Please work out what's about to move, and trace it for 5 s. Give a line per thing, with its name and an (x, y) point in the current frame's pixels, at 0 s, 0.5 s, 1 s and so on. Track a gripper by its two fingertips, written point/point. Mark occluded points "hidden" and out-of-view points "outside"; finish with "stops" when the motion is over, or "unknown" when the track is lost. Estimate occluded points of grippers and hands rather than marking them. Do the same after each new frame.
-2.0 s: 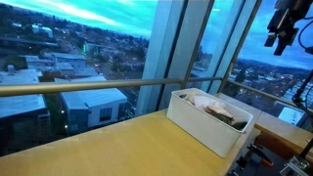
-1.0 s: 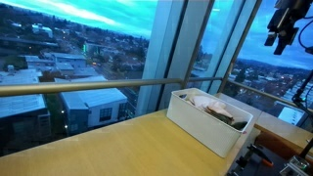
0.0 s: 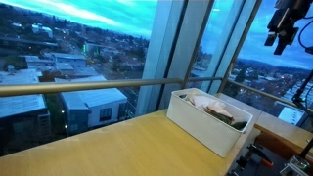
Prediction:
pale peach garment: (209, 105) (209, 105) (209, 105) (209, 105) (209, 105) (209, 105) (209, 105) (210, 107) (211, 109) (213, 104) (209, 84)
pink garment: (211, 112) (211, 112) (211, 112) (211, 112) (211, 112) (211, 112) (211, 112) (211, 114) (211, 115) (213, 113) (214, 103)
off-white towel: (196, 109) (196, 109) (196, 109) (196, 109) (196, 109) (196, 109) (196, 109) (196, 110) (196, 111) (196, 108) (195, 99)
gripper: (277, 55)/(268, 47) (277, 55)/(268, 47) (274, 55)/(265, 47) (233, 58)/(223, 53) (218, 75)/(209, 74) (212, 90)/(203, 90) (207, 101)/(198, 102) (209, 113)/(200, 115) (207, 118)/(200, 119) (209, 110)/(208, 111) (206, 88)/(205, 88)

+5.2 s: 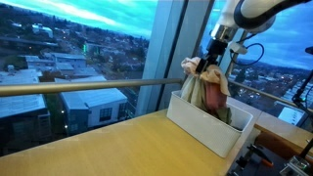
pale peach garment: (206, 73) (199, 38) (187, 21) (178, 43) (174, 84) (167, 127) (164, 147) stops
pink garment: (214, 98) (186, 81) (165, 78) (163, 96) (166, 119) (170, 139) (171, 149) stops
off-white towel: (194, 94) (191, 103) (189, 110) (189, 110) (189, 110) (189, 110) (189, 110) (189, 110) (189, 110) (192, 109) (197, 108)
gripper: (202, 79)/(201, 79) (188, 50)/(188, 50) (173, 18)/(172, 18) (165, 53)/(165, 53) (176, 82)/(175, 83) (183, 82)/(177, 85) (196, 67)/(186, 69) (204, 73)/(195, 74) (207, 93)/(198, 95) (206, 114)/(197, 116) (205, 125)/(196, 127)

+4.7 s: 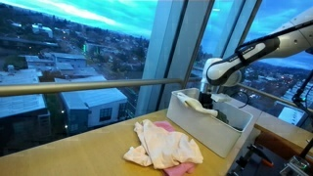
off-white towel: (196, 108) (197, 109) (197, 108) (191, 106) (176, 107) (159, 110) (149, 113) (153, 110) (154, 111) (144, 121) (128, 133)
dark garment: (218, 120) (218, 121) (218, 119) (212, 111) (195, 104) (176, 98) (165, 98) (169, 102) (169, 102) (160, 110) (145, 122)
brown plush animal: hidden hidden hidden (224, 119) (221, 121) (218, 124) stops
gripper: (205, 121)/(196, 123) (204, 126)/(196, 128) (200, 124)/(197, 125) (200, 105)/(200, 105) (196, 76)/(196, 76) (181, 57)/(181, 57) (166, 68)/(166, 68) (168, 72)/(168, 72) (170, 72)/(170, 72) (152, 81)/(152, 81) (134, 96)/(134, 96)

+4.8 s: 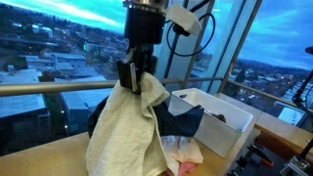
off-white towel: (130, 134) (126, 132) (138, 123) (147, 126) (145, 130) (141, 135) stops
dark garment: (146, 121) (144, 123) (156, 121) (167, 129) (168, 132) (169, 135) stops
gripper: (137, 95)/(137, 95) (135, 92)/(135, 92) (155, 84)/(155, 84) (165, 92)/(165, 92) (168, 92)/(165, 94) (176, 83)/(167, 87) (196, 84)/(185, 86) (207, 97)/(198, 98) (204, 109)/(195, 111) (203, 121)/(194, 125) (201, 125)/(195, 128)

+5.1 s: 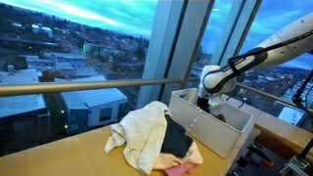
purple checkered cloth: (202, 120) (204, 114) (203, 94) (190, 90) (178, 85) (166, 82) (168, 100) (165, 122) (152, 145) stops
gripper: (201, 125)/(196, 126) (204, 115)/(203, 115) (208, 86)/(207, 86) (197, 61)/(195, 61) (179, 46)/(178, 47) (173, 61)/(172, 61) (173, 78)/(172, 79) (175, 93)/(171, 96) (191, 64)/(179, 65) (208, 69)/(197, 70) (218, 95)/(207, 96)

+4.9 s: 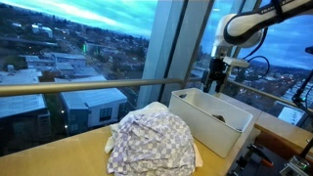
brown plush animal: (215, 126) (215, 126) (215, 126) (215, 126) (215, 126) (212, 114) (198, 84) (184, 69) (174, 79) (166, 91) (169, 109)
gripper: (217, 92)/(206, 93) (221, 109)/(209, 109) (226, 119)/(214, 119) (228, 124)/(217, 125) (225, 126)/(221, 126) (222, 114)/(221, 114) (214, 75)/(213, 74) (202, 52)/(201, 51) (193, 68)/(192, 67) (182, 77)/(180, 77) (182, 84)/(178, 84)

